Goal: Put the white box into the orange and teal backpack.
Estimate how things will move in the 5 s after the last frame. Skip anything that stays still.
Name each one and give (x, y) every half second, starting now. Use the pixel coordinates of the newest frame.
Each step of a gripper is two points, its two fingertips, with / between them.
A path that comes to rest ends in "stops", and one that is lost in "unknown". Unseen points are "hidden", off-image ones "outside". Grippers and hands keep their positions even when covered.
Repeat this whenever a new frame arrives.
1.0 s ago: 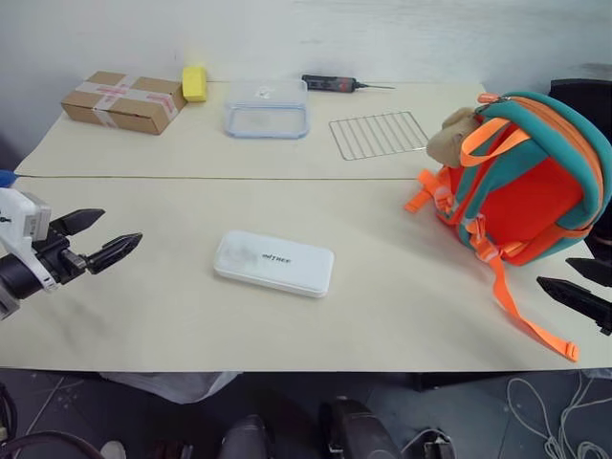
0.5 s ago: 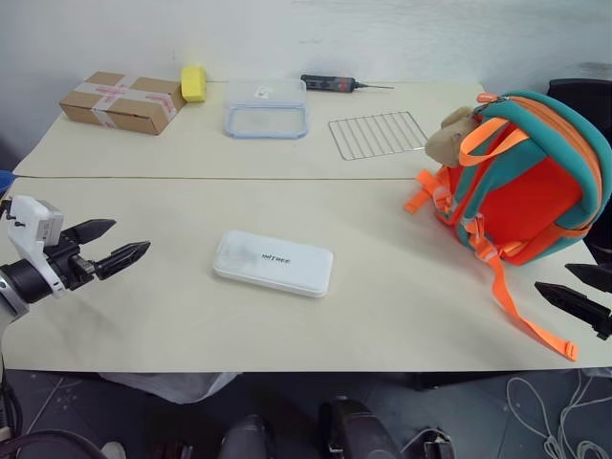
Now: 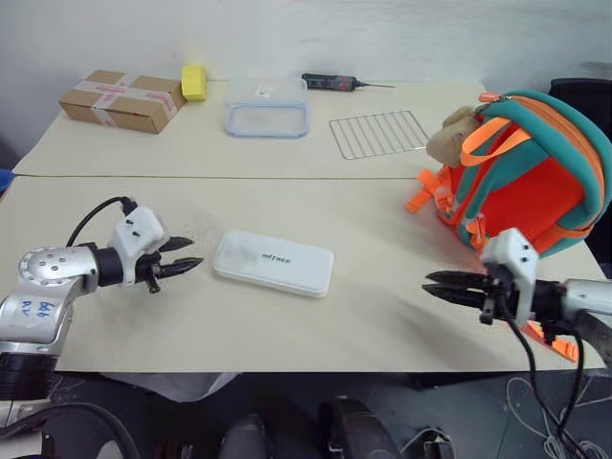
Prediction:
white box: (274, 263) (285, 262) (314, 264) (313, 263) (316, 259) (318, 234) (306, 179) (289, 130) (268, 124) (265, 122) (259, 111)
orange and teal backpack: (523, 178) (523, 178) (523, 178) (527, 179) (532, 182) (531, 180) (528, 174) (523, 162) (519, 157) (514, 153) (493, 161)
beige plush zipper charm: (452, 139) (452, 139) (452, 139) (457, 140) (463, 142) (461, 140) (457, 136) (452, 119) (453, 111) (448, 108) (413, 134)
left gripper: (194, 242)/(204, 259) (227, 252)/(227, 256) (247, 263)/(245, 266) (256, 262)/(249, 265) (287, 256)/(279, 259) (284, 230)/(279, 235) (266, 182)/(260, 189) (247, 138)/(243, 146) (233, 132)/(229, 140) (230, 130)/(226, 138) (224, 120)/(220, 128)
right gripper: (425, 276)/(421, 286) (368, 280)/(368, 283) (372, 268)/(372, 272) (370, 264)/(370, 268) (374, 264)/(374, 268) (397, 247)/(395, 250) (437, 201)/(431, 203) (457, 165)/(449, 168) (451, 168)/(444, 172) (437, 153)/(430, 156) (404, 188)/(398, 190)

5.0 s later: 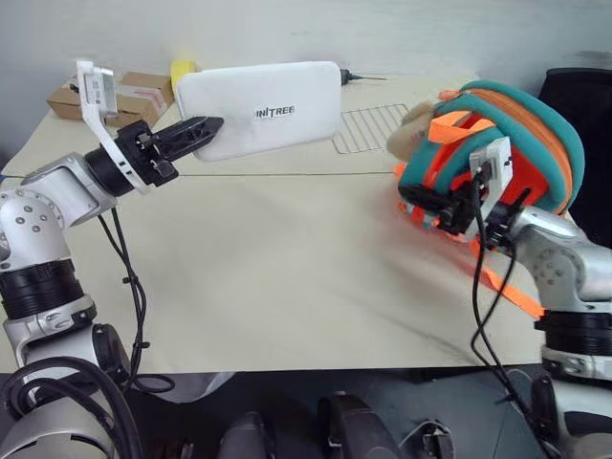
white box: (259, 111) (278, 128) (306, 156) (334, 185) hidden hidden hidden hidden hidden hidden hidden
orange and teal backpack: (493, 161) (476, 180) (463, 196) (449, 212) (451, 211) (452, 209) (452, 209) (453, 210) (453, 211) (445, 208) (449, 207)
beige plush zipper charm: (413, 134) (397, 172) (395, 197) (393, 221) (382, 212) (370, 201) (374, 191) (374, 193) (353, 160) (300, 188) (322, 247)
left gripper: (224, 120)/(220, 128) (241, 127)/(238, 141) (269, 142)/(268, 165) (297, 158)/(297, 188) (327, 155)/(328, 194) (332, 143)/(331, 194) (360, 171)/(372, 218) (371, 171)/(388, 213) (350, 142)/(360, 164) (296, 174)/(306, 191) (306, 233)/(313, 252)
right gripper: (404, 188)/(398, 190) (410, 219)/(403, 221) (426, 237)/(419, 241) (443, 256)/(435, 261) (422, 254)/(414, 258) (404, 253)/(396, 256) (399, 255)/(392, 258) (400, 256)/(392, 259) (402, 258)/(394, 261) (408, 256)/(401, 258) (437, 244)/(432, 253)

